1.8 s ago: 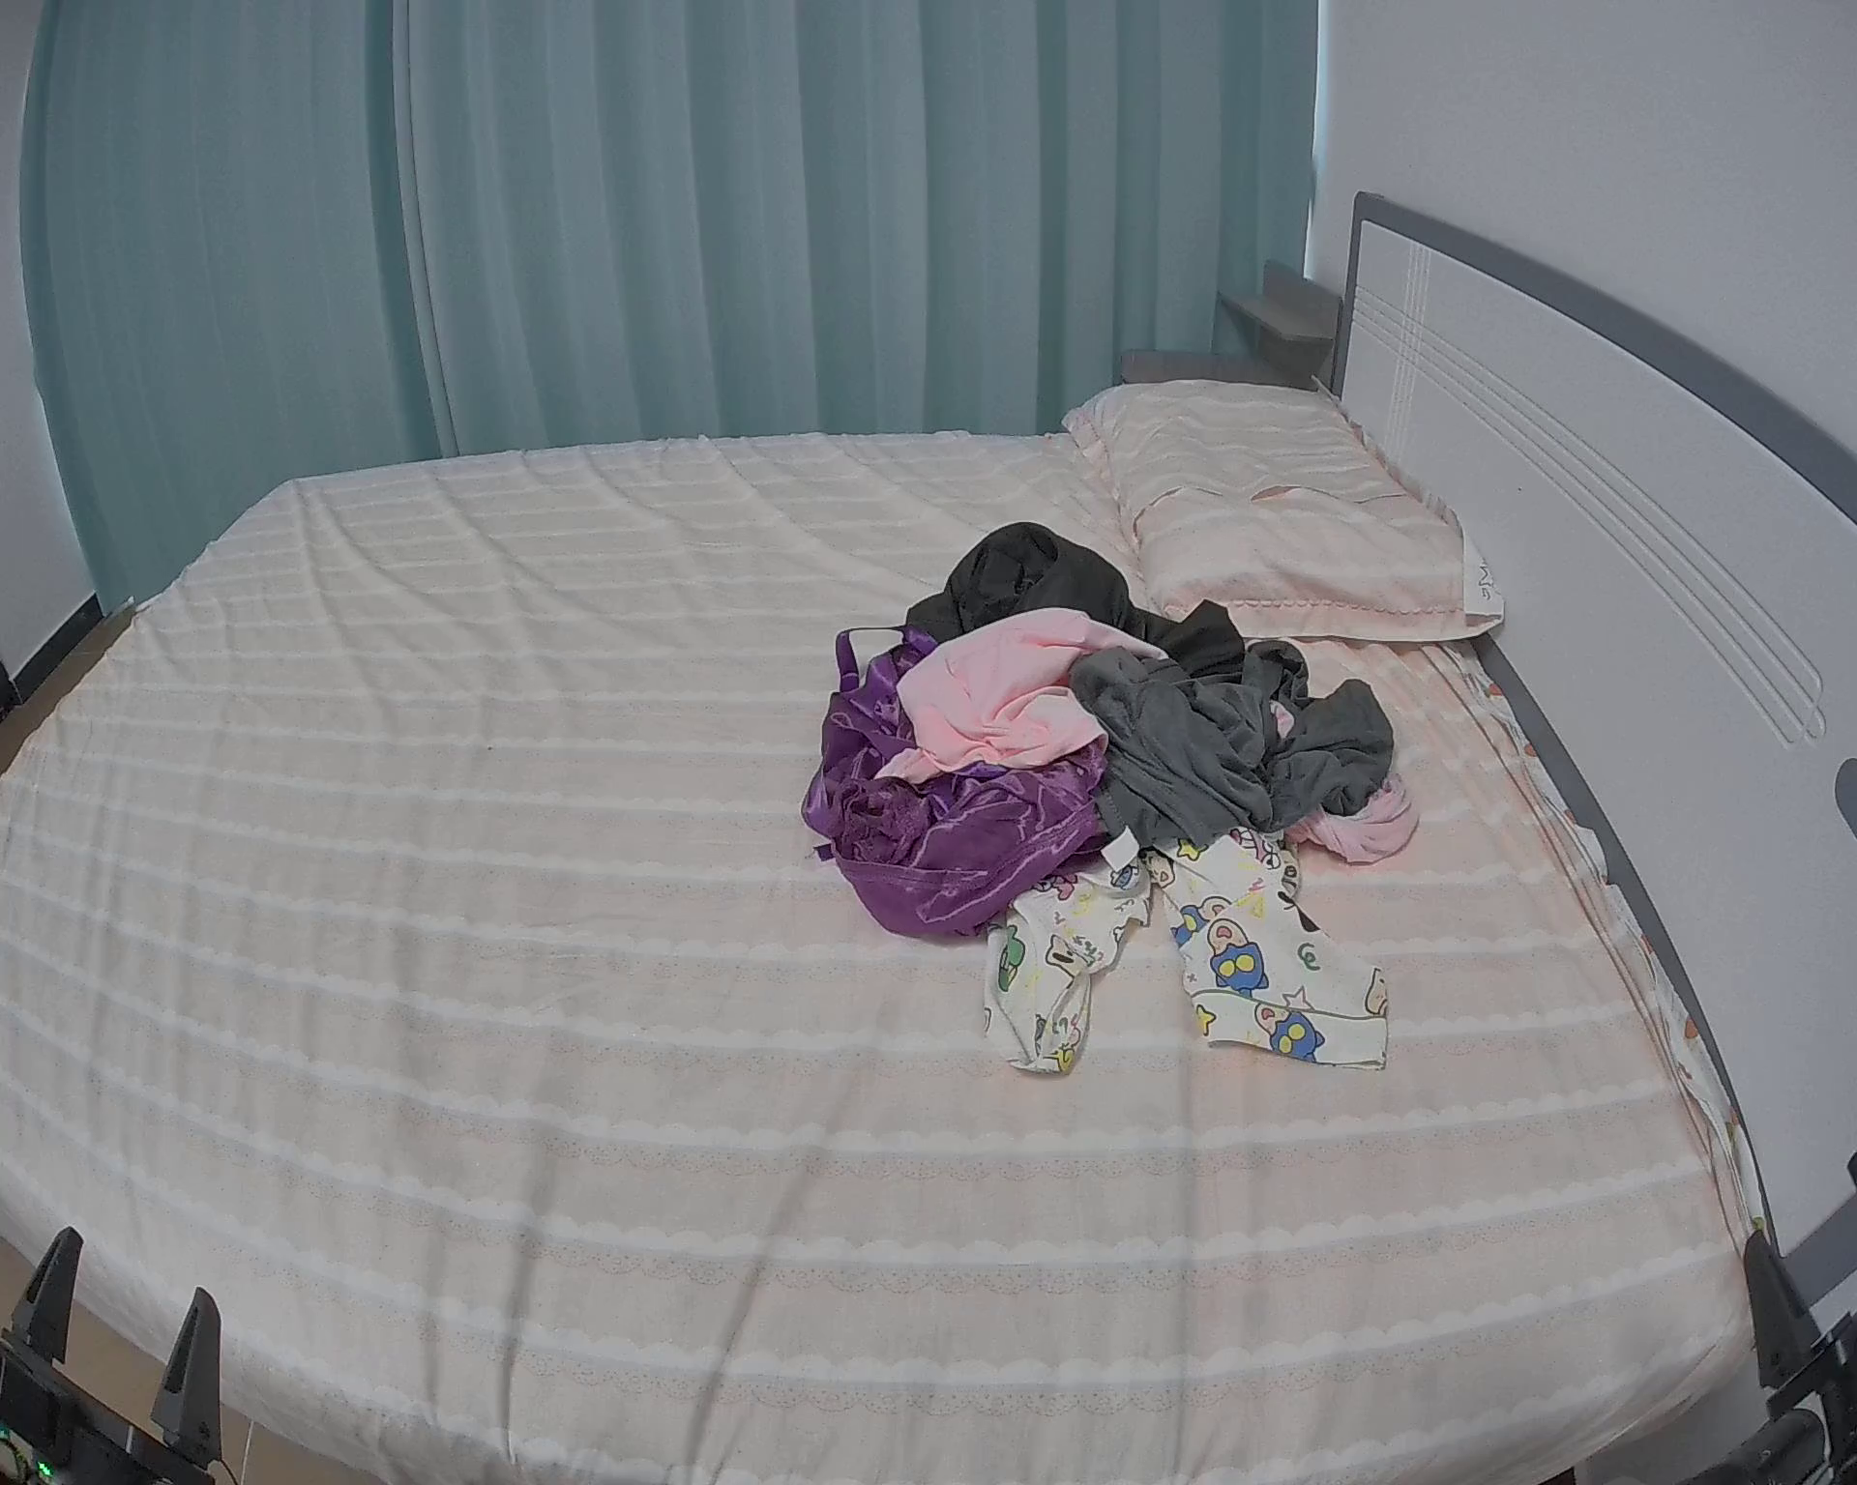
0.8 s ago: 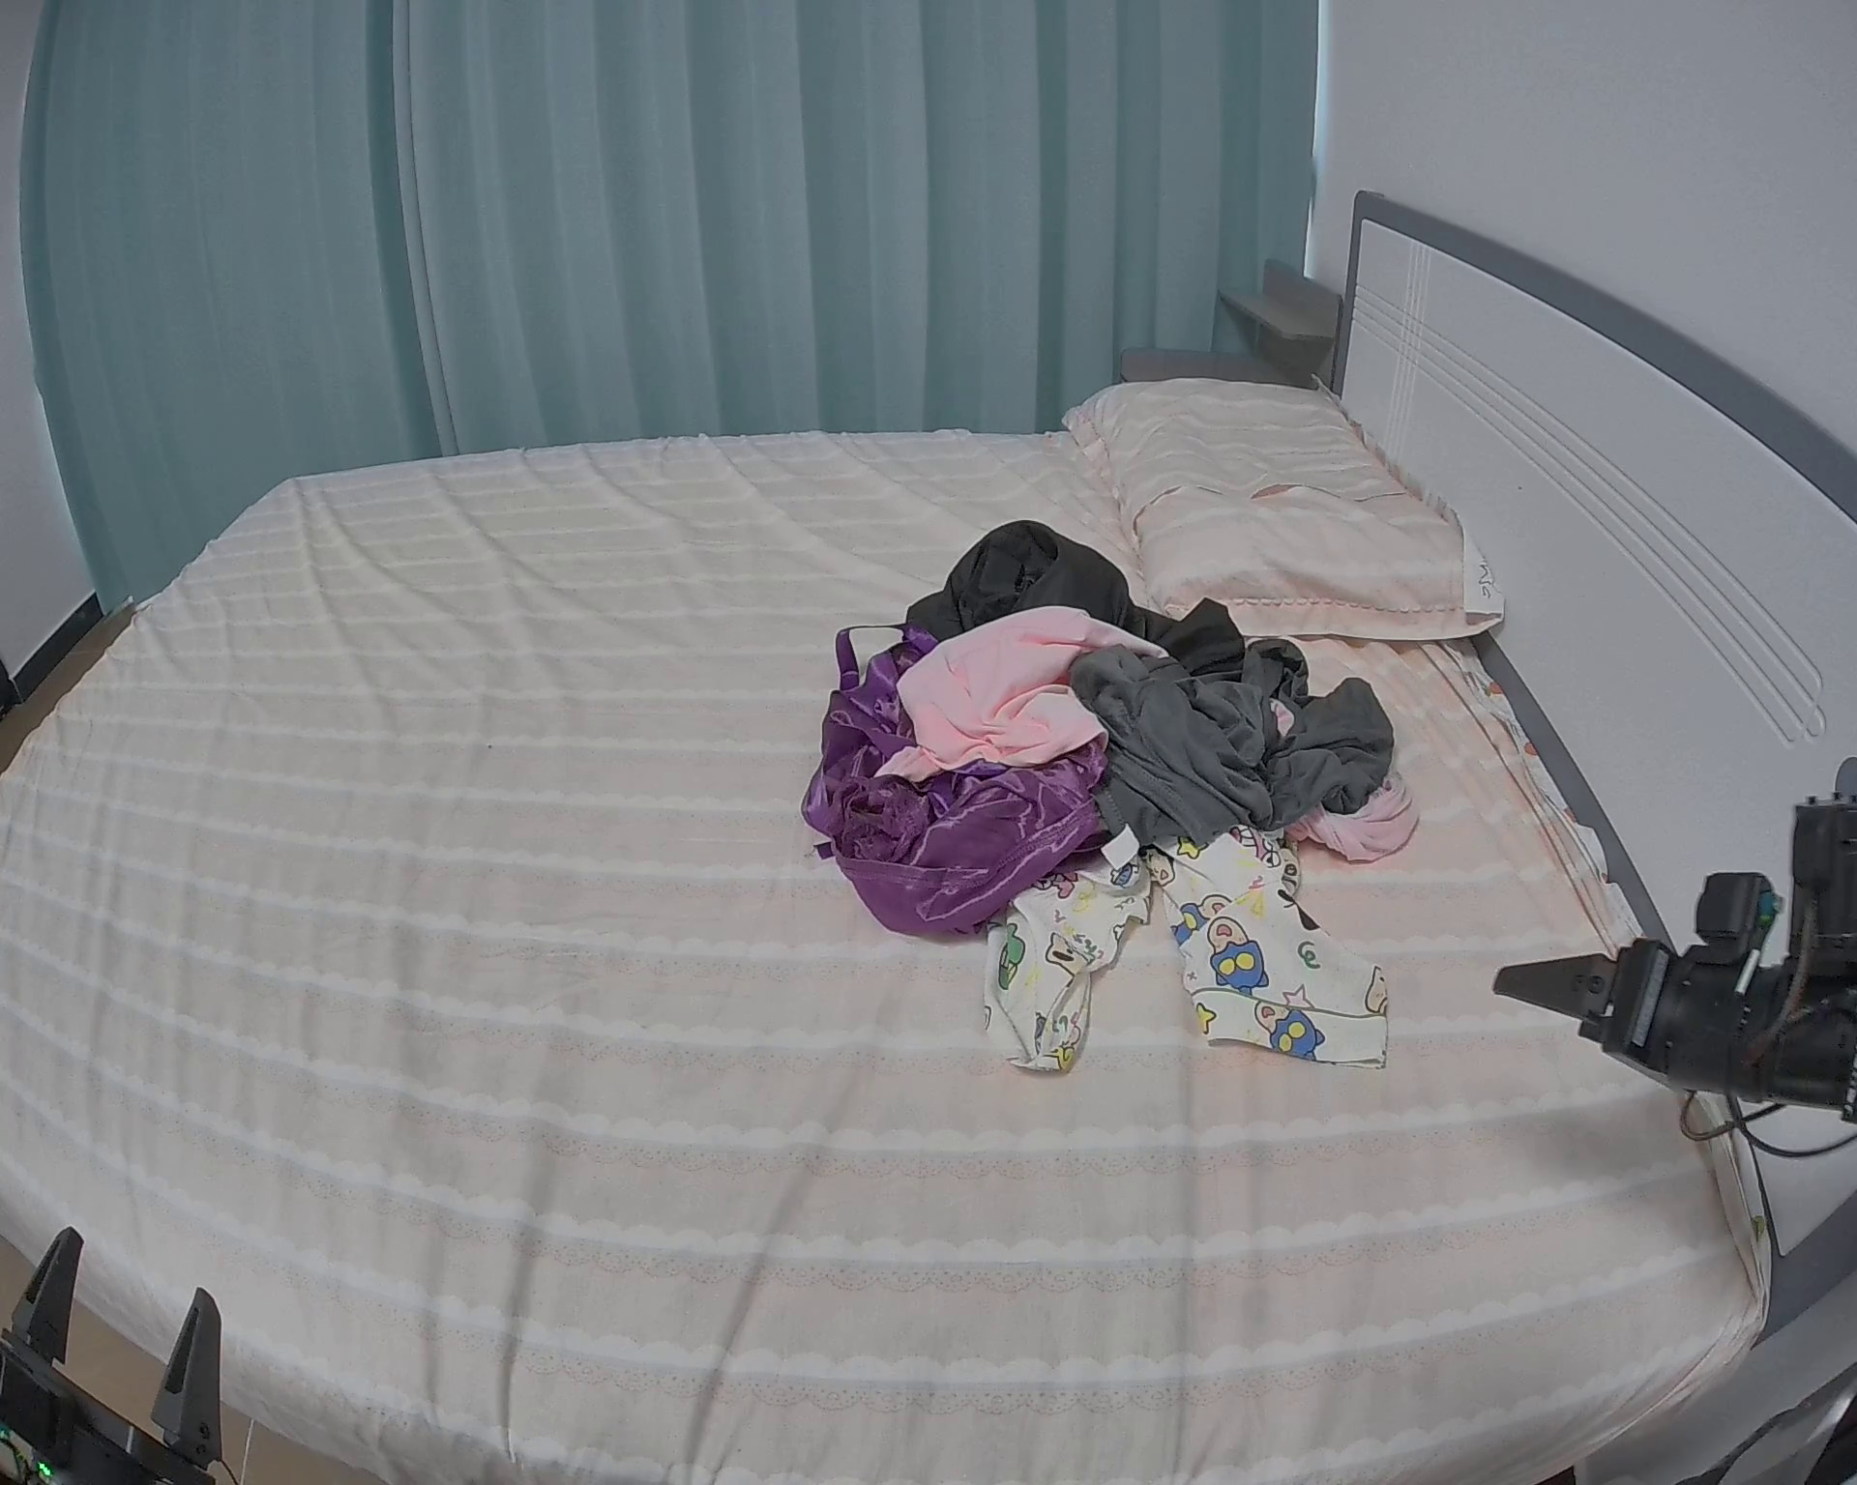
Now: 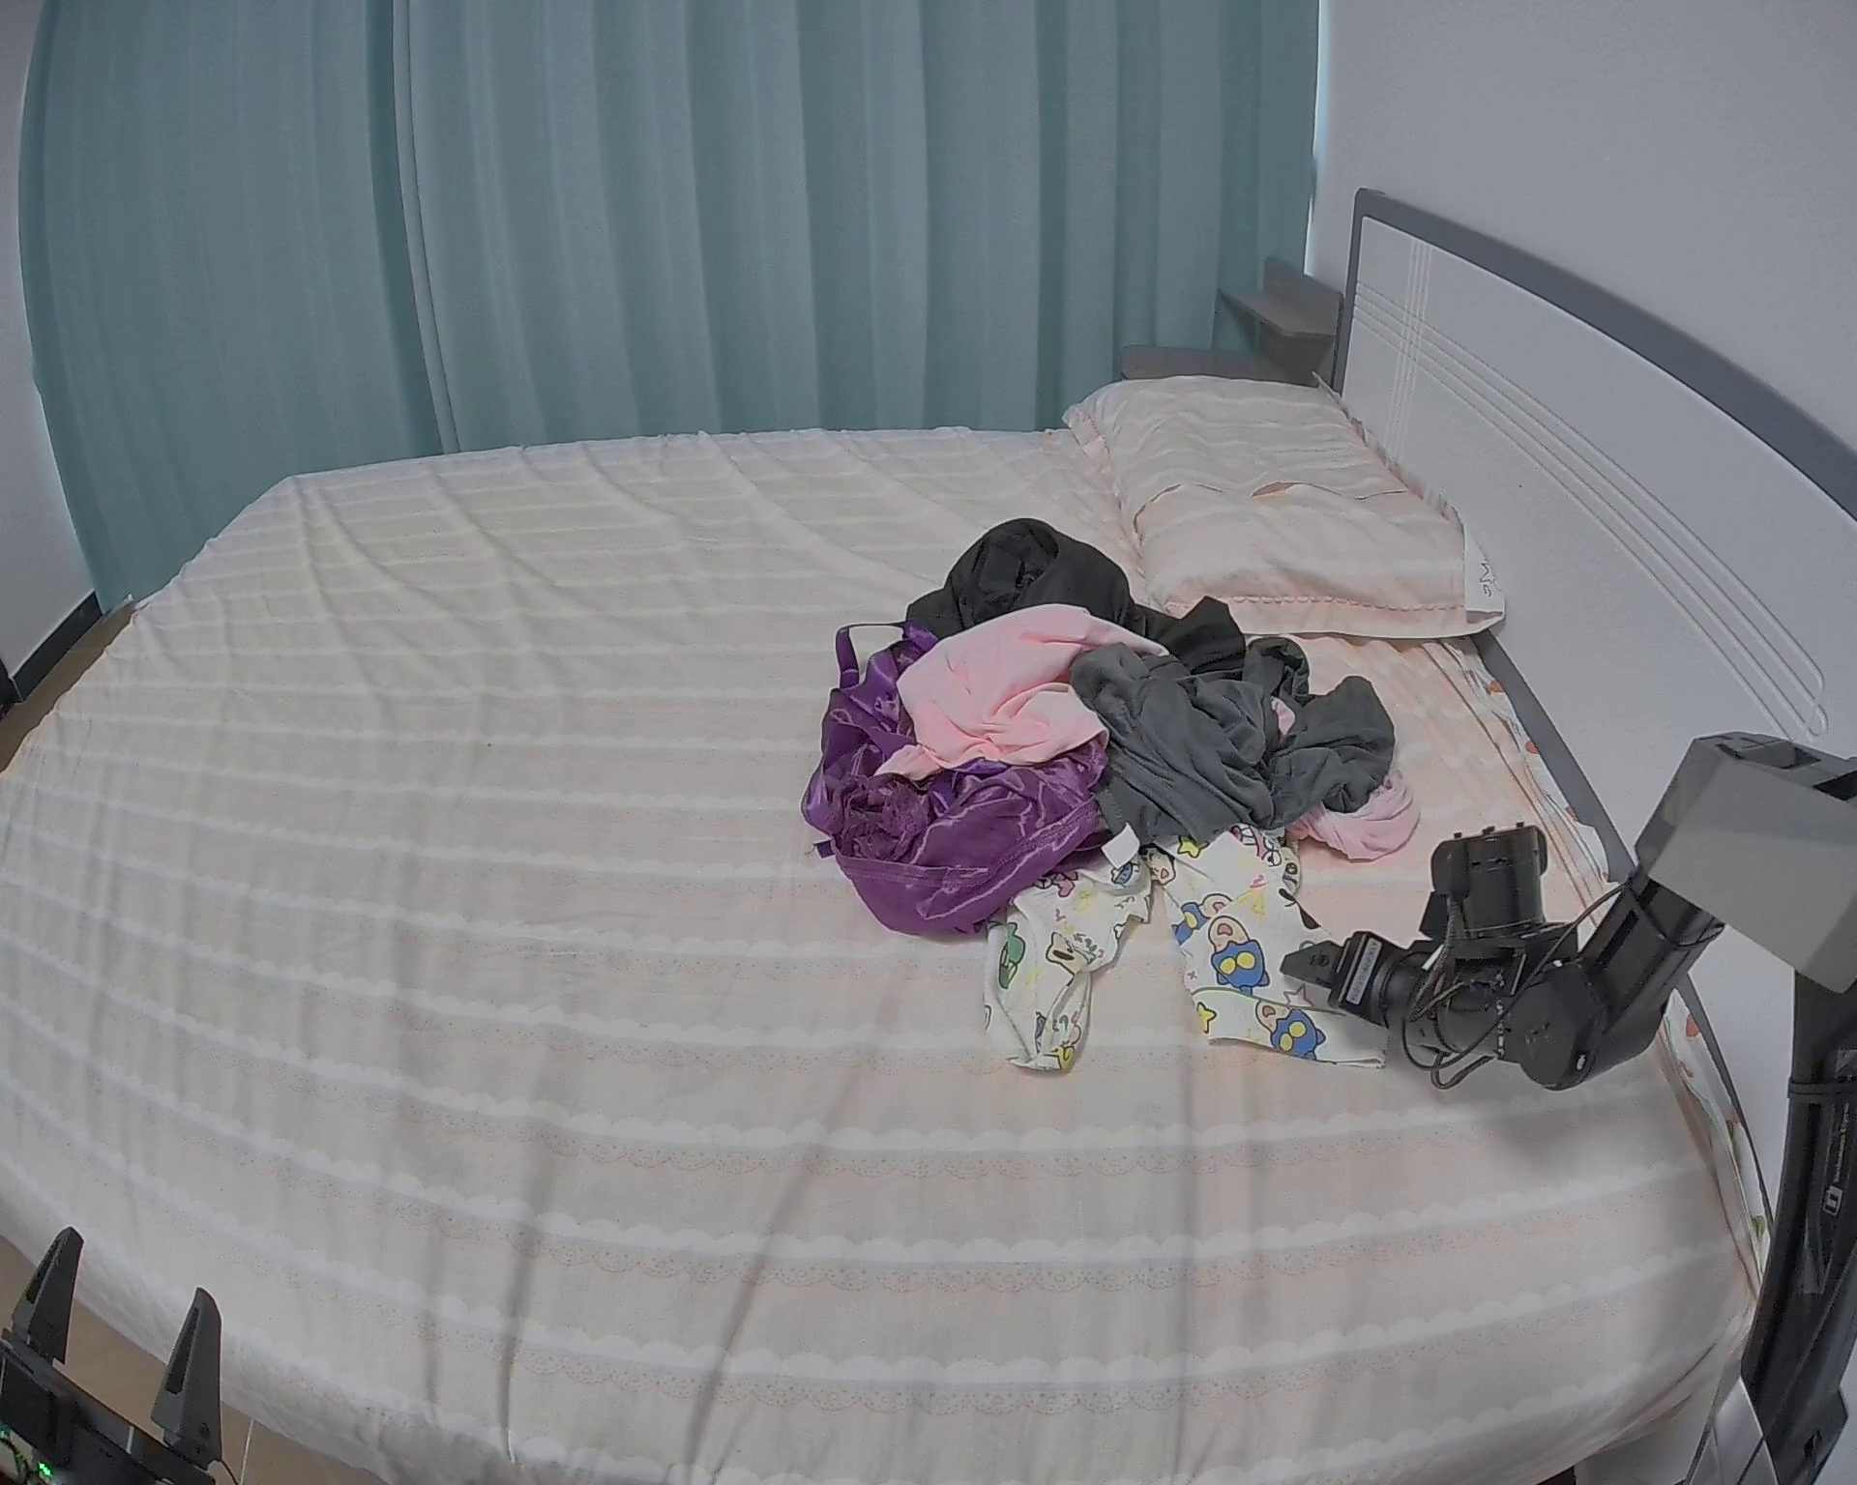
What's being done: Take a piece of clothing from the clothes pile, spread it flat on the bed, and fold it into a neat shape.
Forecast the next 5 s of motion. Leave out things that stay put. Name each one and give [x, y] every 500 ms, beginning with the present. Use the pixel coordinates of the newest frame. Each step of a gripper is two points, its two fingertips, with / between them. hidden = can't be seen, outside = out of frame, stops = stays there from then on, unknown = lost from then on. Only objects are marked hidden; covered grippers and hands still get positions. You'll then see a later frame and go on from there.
cartoon print pajama shirt: [1184, 934] [1178, 934] [1180, 937] [1187, 945] [1221, 983] [1249, 1019] [1256, 1031] [1249, 1034] [1239, 1037] [1228, 1035] [1221, 1027]
robot's left gripper: [78, 1234]/[202, 1293] [78, 1235]/[202, 1293] [78, 1234]/[202, 1293] [78, 1234]/[202, 1293] [78, 1234]/[203, 1293] [71, 1217]/[201, 1294] [88, 1039]/[198, 1139] [463, 1011]/[606, 1107] [810, 1104]/[965, 1160] [926, 1102]/[1079, 1131] [987, 1084]/[1138, 1098]
robot's right gripper: [1288, 967]/[1380, 1011] [1194, 994]/[1298, 1020] [1253, 1024]/[1260, 1025] [1310, 1039]/[1318, 1041] [1353, 1085]/[1360, 1086] [1410, 1124]/[1414, 1123] [1436, 1120]/[1439, 1118] [1411, 1123]/[1414, 1120] [1344, 1124]/[1348, 1121] [1305, 1100]/[1309, 1097] [1268, 1068]/[1274, 1067]

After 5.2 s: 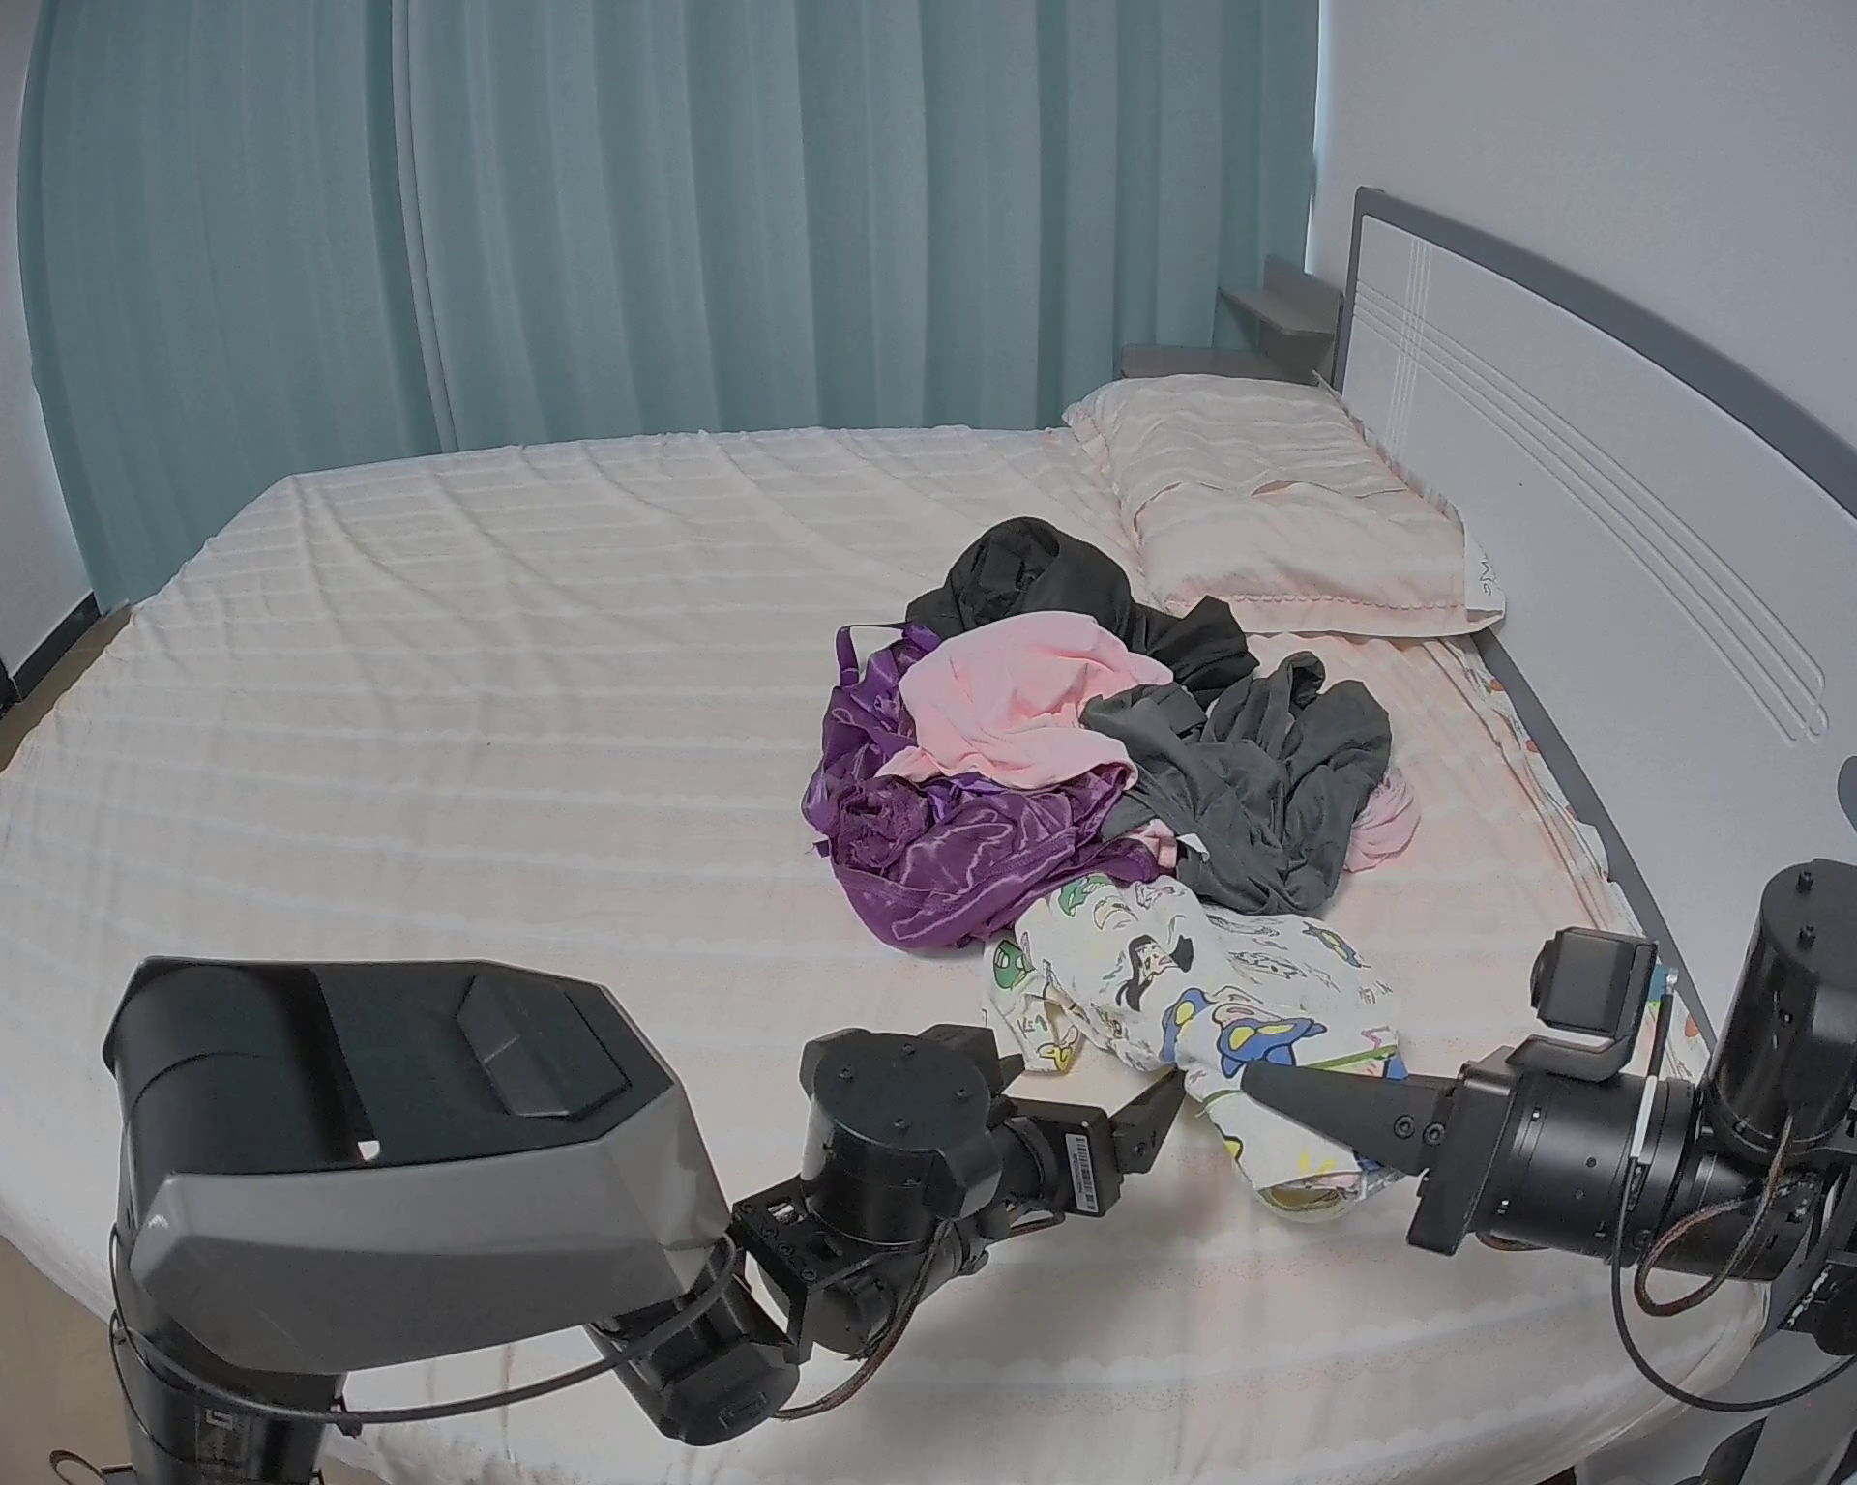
cartoon print pajama shirt: [1219, 1024] [1233, 1029] [1248, 1034] [1262, 1038] [1224, 1038] [1186, 1038] [1130, 1010] [1029, 909] [1027, 976] [1030, 1085] [1004, 1069]
robot's left gripper: [1015, 1059]/[1168, 1070] [990, 987]/[1149, 992] [924, 945]/[1083, 931] [860, 956]/[1003, 932] [953, 999]/[1022, 992] [866, 1003]/[872, 1002] [716, 811]/[723, 809] [568, 584]/[576, 581] [577, 786]/[584, 784] [616, 948]/[623, 948] [583, 996]/[590, 995]
robot's right gripper: [1251, 1075]/[1257, 1073] [1244, 1070]/[1250, 1068] [1339, 992]/[1343, 991] [1370, 916]/[1373, 916] [1360, 900]/[1364, 901] [1370, 888]/[1374, 890] [1366, 846]/[1373, 848] [1393, 704]/[1401, 707] [1355, 816]/[1364, 818] [1334, 927]/[1342, 930] [1343, 970]/[1352, 972]

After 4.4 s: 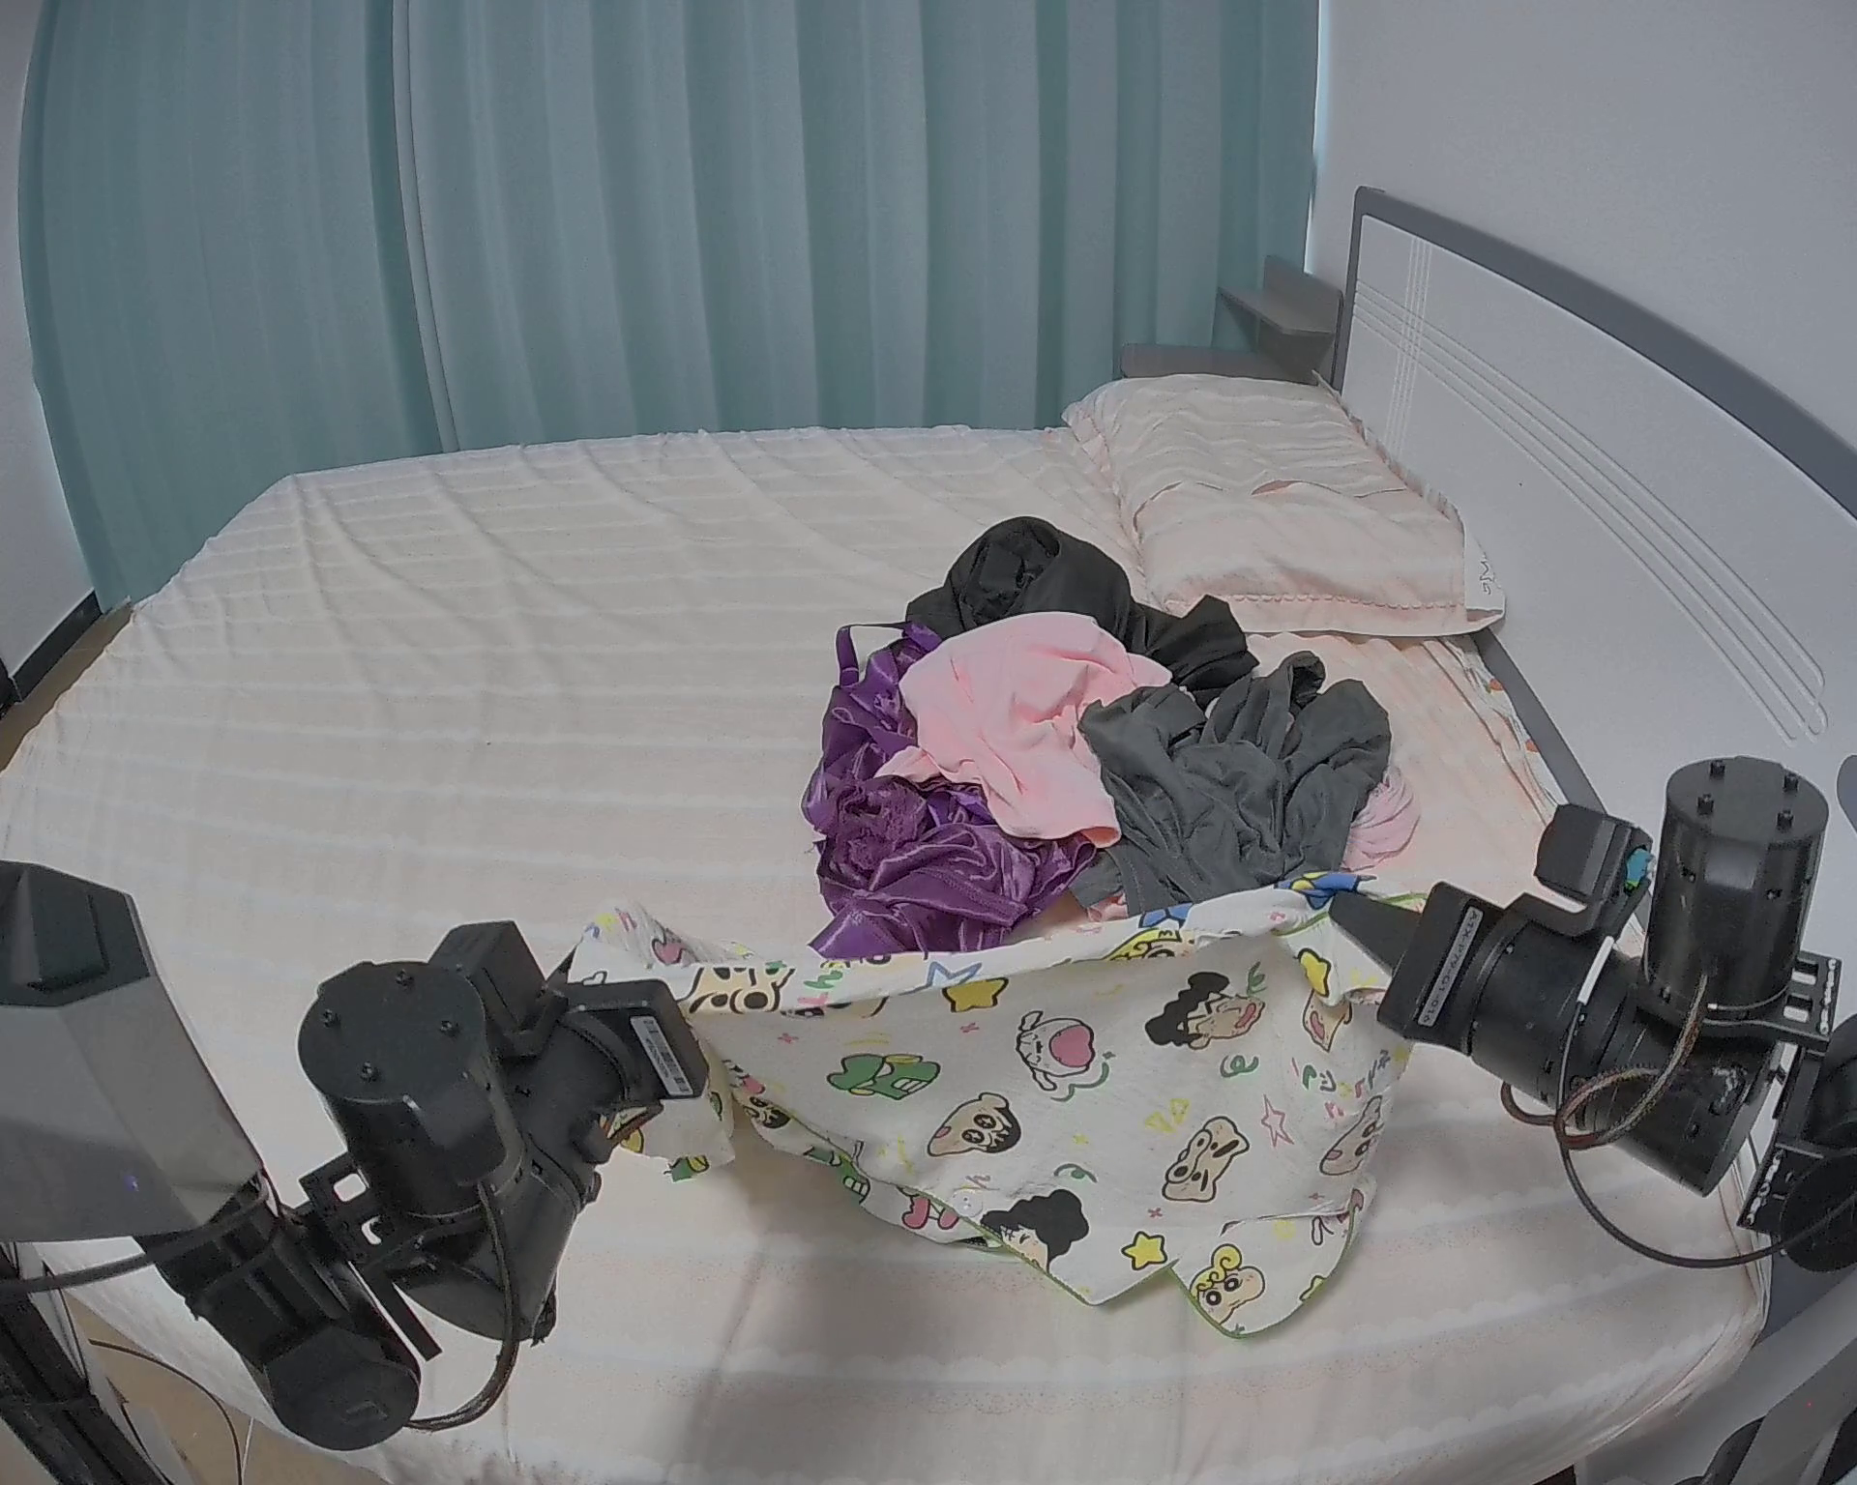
cartoon print pajama shirt: [1036, 1088] [1009, 1072] [982, 1057] [962, 1043] [972, 1040] [993, 1049] [1018, 1066] [1028, 1073] stops
robot's left gripper: [620, 926]/[627, 925] [589, 990]/[596, 990] [566, 1040]/[573, 1040] [561, 1033]/[567, 1032] [557, 1022]/[564, 1021] [551, 1006]/[558, 1005] [528, 966]/[535, 965] [515, 941]/[522, 939] stops
robot's right gripper: [1339, 906]/[1347, 909] [1345, 963]/[1353, 966] [1341, 975]/[1349, 978] [1342, 978]/[1350, 980] [1352, 962]/[1360, 965] [1364, 946]/[1372, 949] [1378, 892]/[1386, 896] [1379, 881]/[1386, 885] [1384, 874]/[1391, 878] [1395, 865]/[1402, 869] [1399, 866]/[1406, 871]

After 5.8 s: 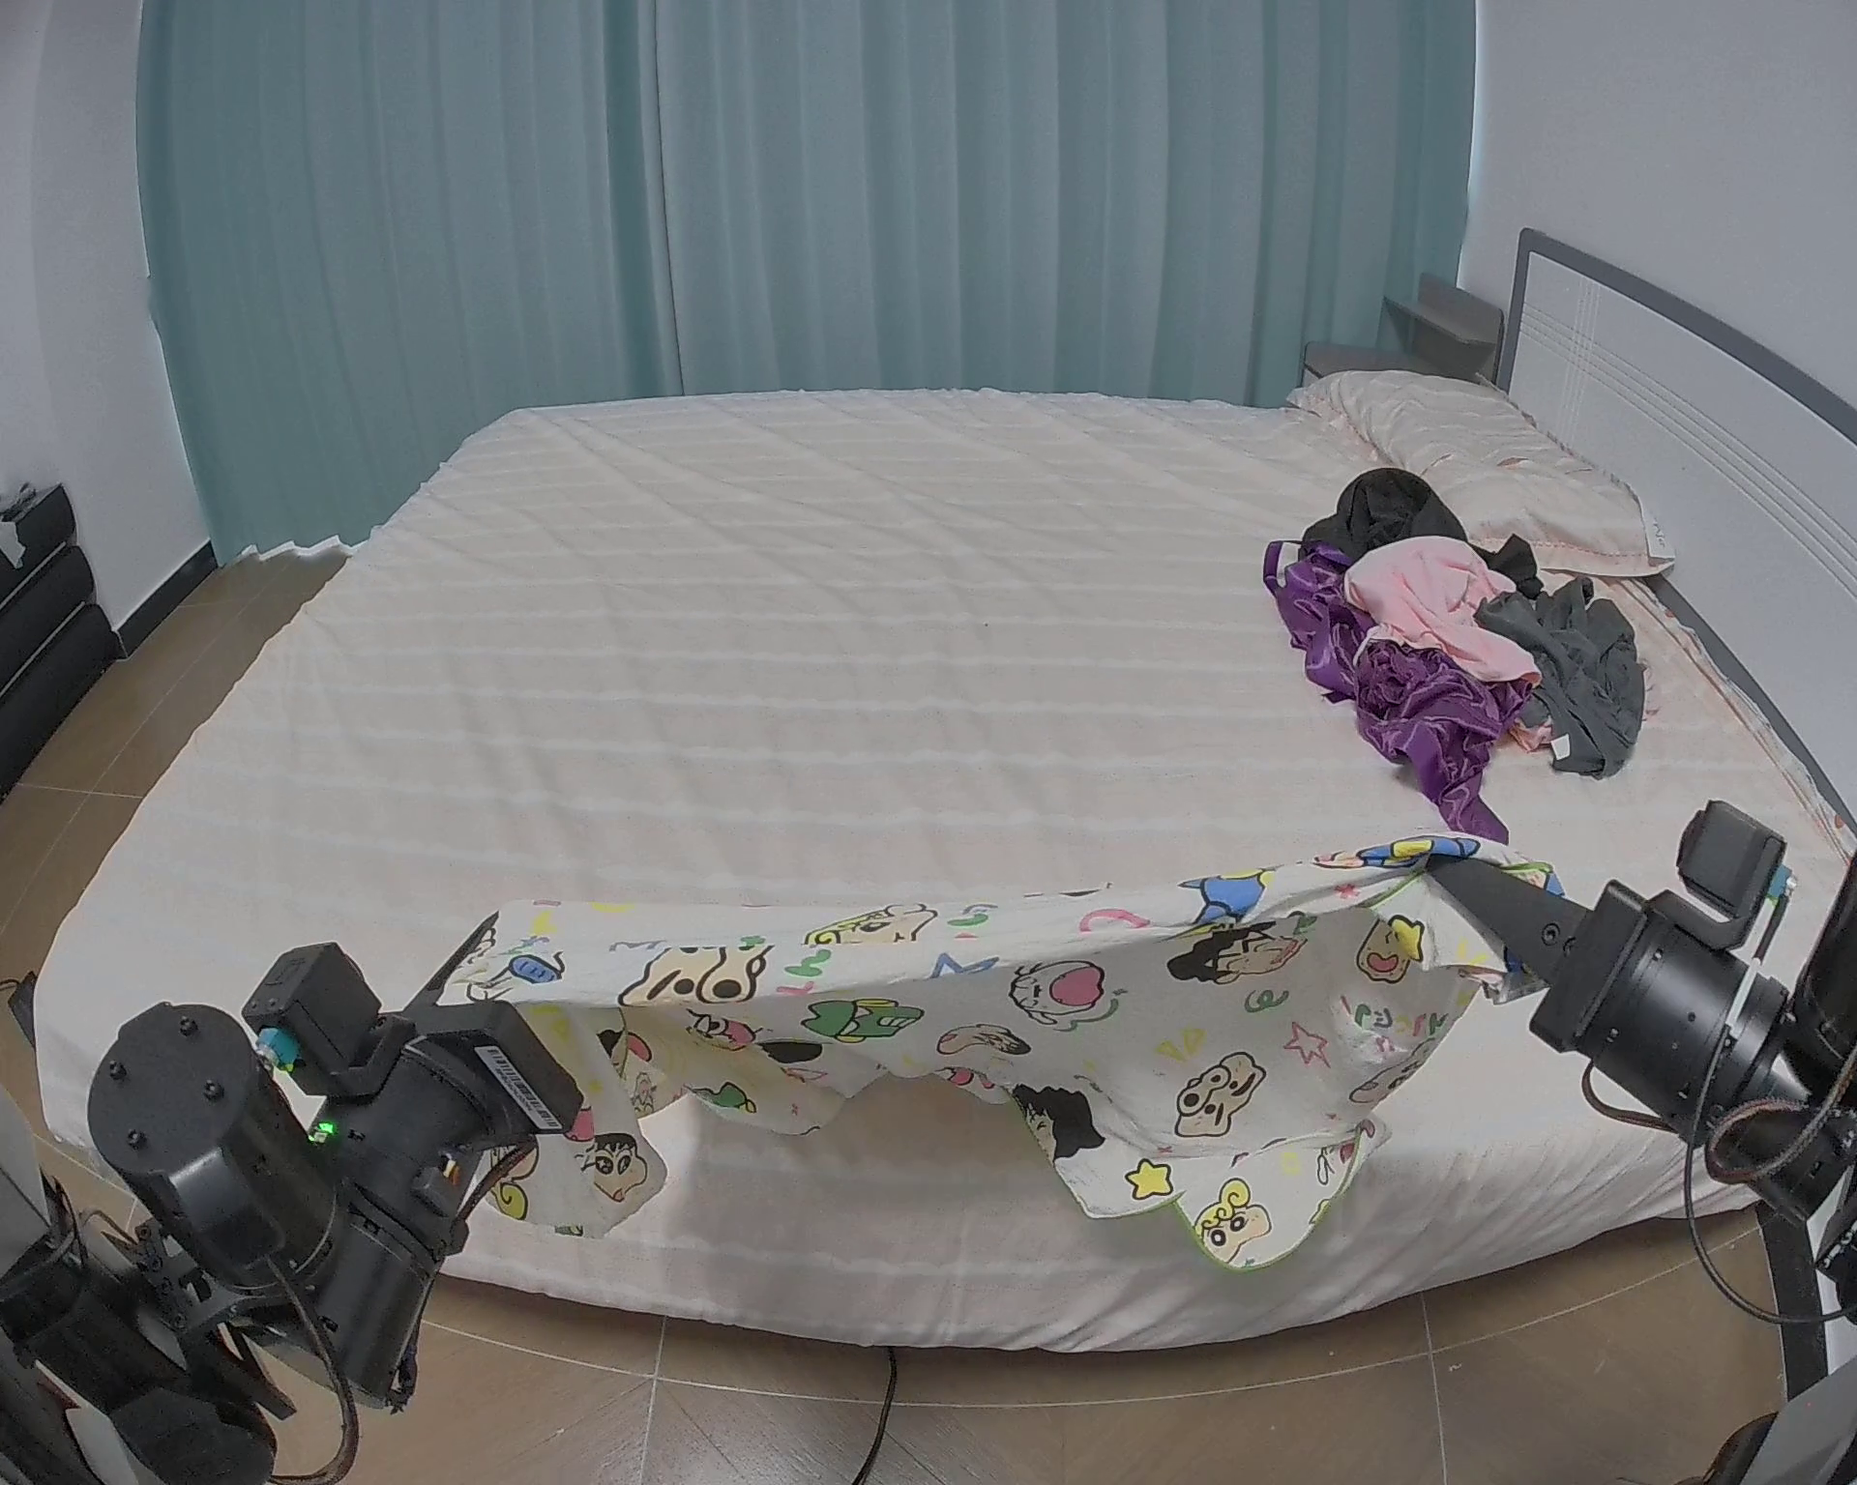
cartoon print pajama shirt: [1036, 1024] [1039, 983] [1068, 901] [1093, 844] [1083, 823] [1074, 859] [1058, 925] [1034, 995] [1012, 1048] [997, 1075] [991, 1081]
robot's left gripper: [499, 924]/[507, 923] [462, 833]/[470, 832] [405, 695]/[414, 694] [343, 605]/[352, 602] [377, 545]/[387, 542] [487, 655]/[496, 653] [561, 667]/[569, 665] [618, 747]/[625, 746] [648, 805]/[655, 804] [570, 810]/[704, 776] [507, 767]/[640, 734]
robot's right gripper: [1448, 854]/[1453, 857] [1575, 804]/[1579, 806] [1784, 635]/[1785, 639] outside [1794, 360]/[1795, 368] [1627, 457]/[1632, 463] [1512, 492]/[1519, 497] [1399, 588]/[1407, 592] [1324, 688]/[1331, 692] [1252, 616]/[1336, 706] [1250, 735]/[1337, 818]

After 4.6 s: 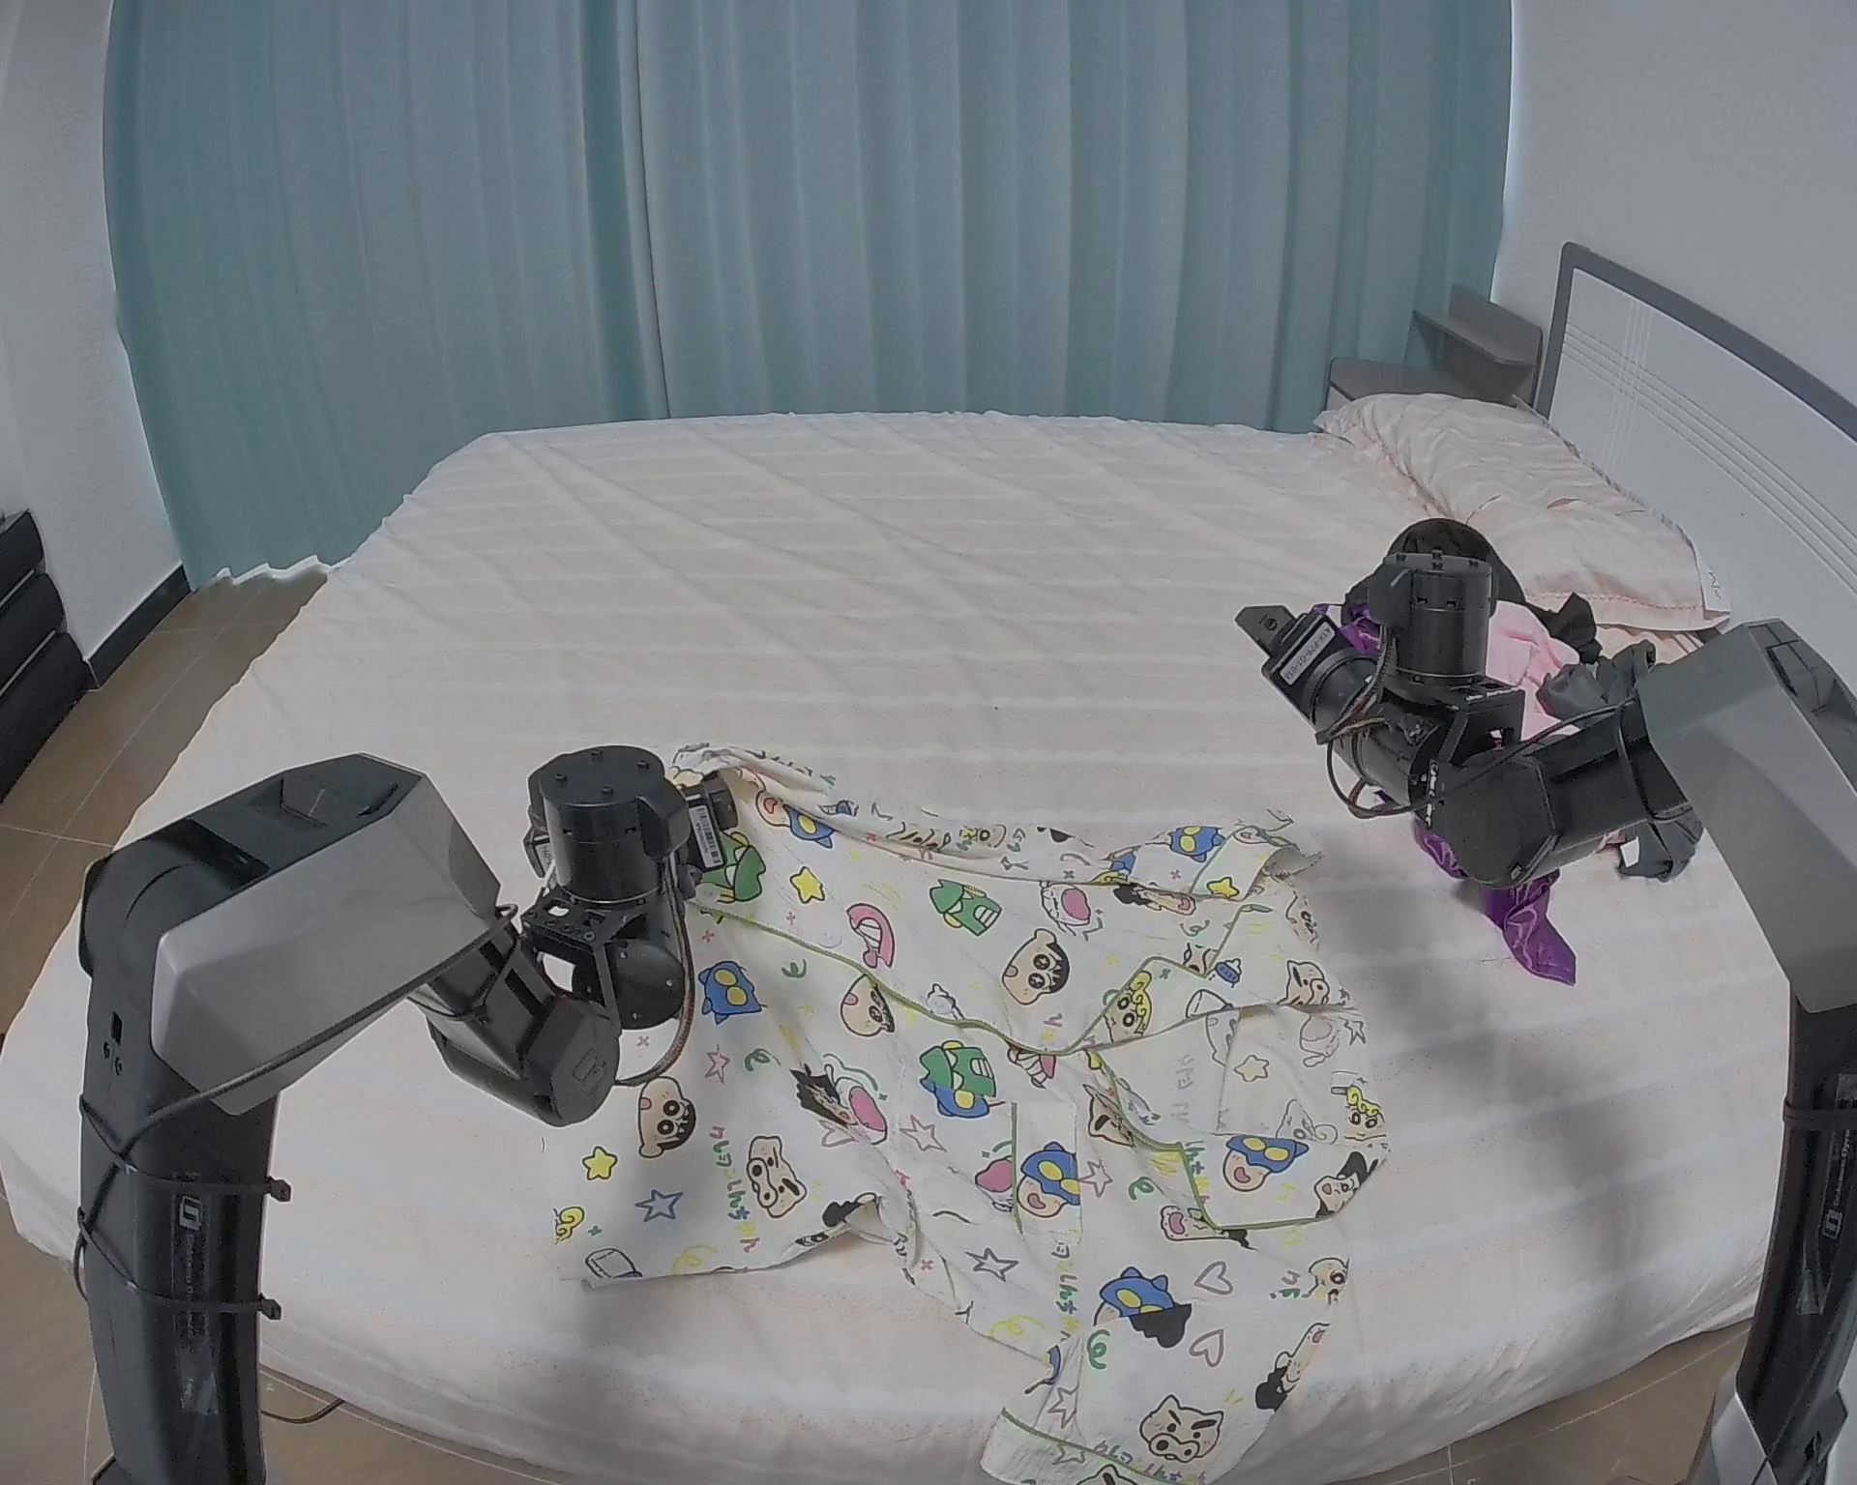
cartoon print pajama shirt: [995, 1079] [989, 1082] [989, 1082] [989, 1082] [989, 1082] [989, 1082] [993, 1080] [1011, 1079] [1035, 1077] [1048, 1076] [1054, 1076]
robot's left gripper: [559, 802]/[692, 766] [496, 749]/[629, 714] [455, 836]/[593, 799] [309, 981]/[447, 932] [283, 1016]/[412, 954] [289, 1026]/[418, 965] [291, 1029]/[421, 969] [301, 1037]/[433, 980] [309, 1048]/[443, 993] [357, 1086]/[495, 1039] [418, 1158]/[558, 1112]
robot's right gripper: [1250, 626]/[1333, 715] [1251, 748]/[1340, 830] [1299, 869]/[1392, 943] [1336, 1006]/[1430, 1045] [1306, 1042]/[1391, 1076] [1312, 1043]/[1378, 1086] [1370, 1059]/[1373, 1061] [1460, 1030]/[1463, 1032] [1506, 1000]/[1509, 1002] [1535, 964]/[1538, 966] [1512, 942]/[1568, 989]

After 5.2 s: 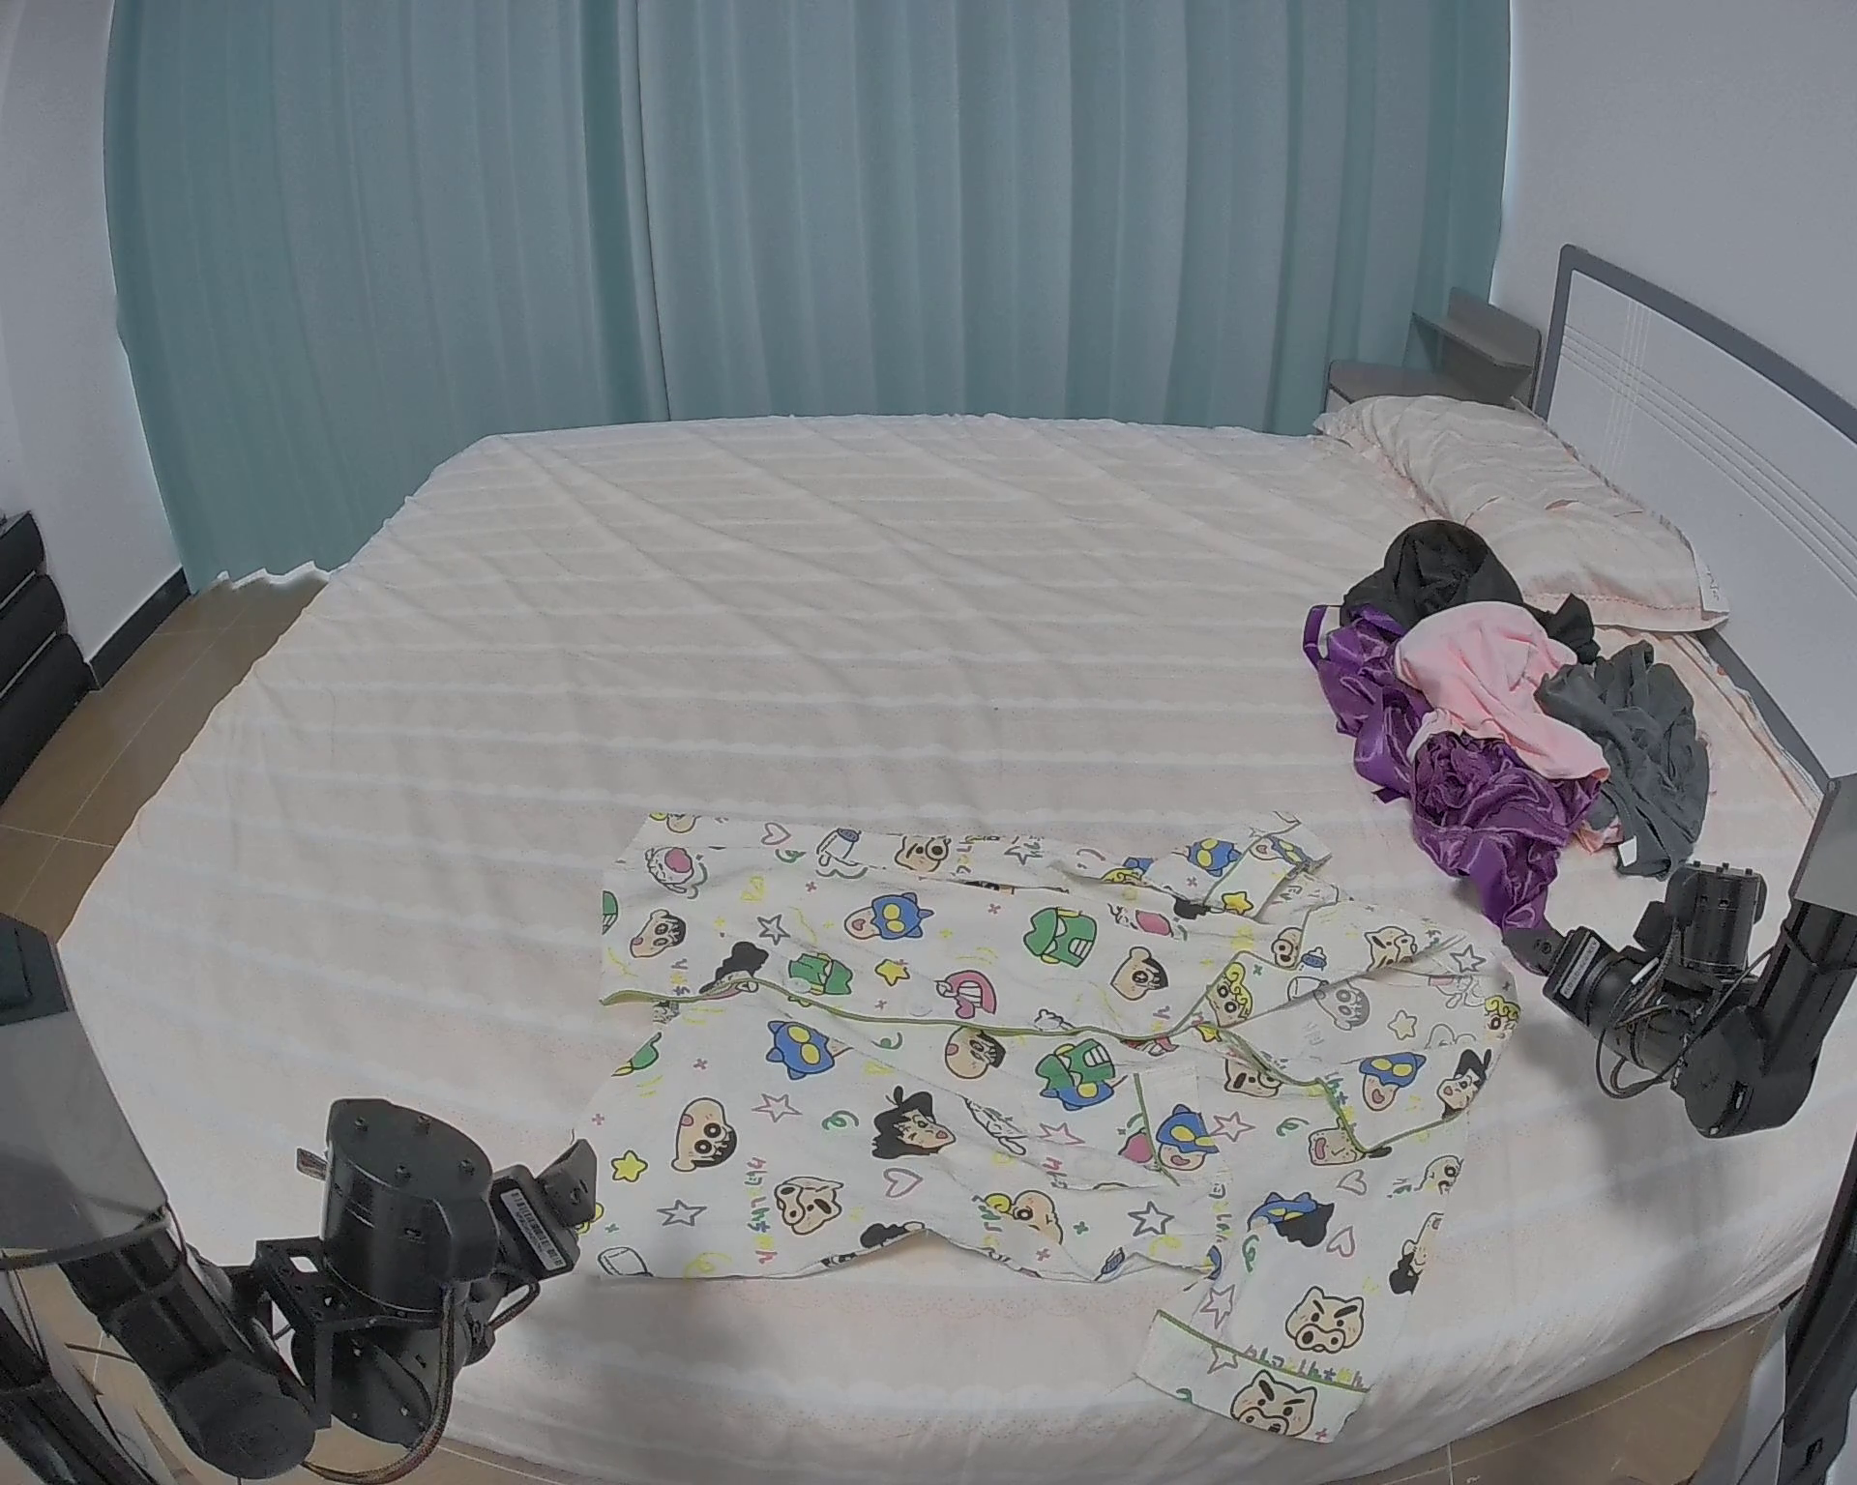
cartoon print pajama shirt: [1056, 1076] [1056, 1076] [1056, 1076] [1056, 1074] [1052, 1067] [1047, 1062] [1045, 1051] [1043, 1040] [1040, 1021] [1038, 997] [1036, 973]
robot's left gripper: [441, 1200]/[578, 1151] [503, 1258]/[632, 1212] [543, 1243]/[669, 1196] [598, 1205]/[613, 1199] [515, 1099]/[521, 1097] [514, 1044]/[546, 1033] [458, 1169]/[589, 1127] [496, 1268]/[631, 1224] [486, 1285]/[620, 1242] stops
robot's right gripper: [1514, 937]/[1583, 995] [1510, 952]/[1582, 1010] [1502, 956]/[1575, 1013] [1500, 956]/[1573, 1012] [1500, 957]/[1572, 1014] [1500, 955]/[1572, 1012] [1504, 957]/[1576, 1014] [1447, 1118]/[1531, 1158] [1325, 1232]/[1423, 1254] [1239, 1240]/[1349, 1254] [1276, 1240]/[1288, 1242]

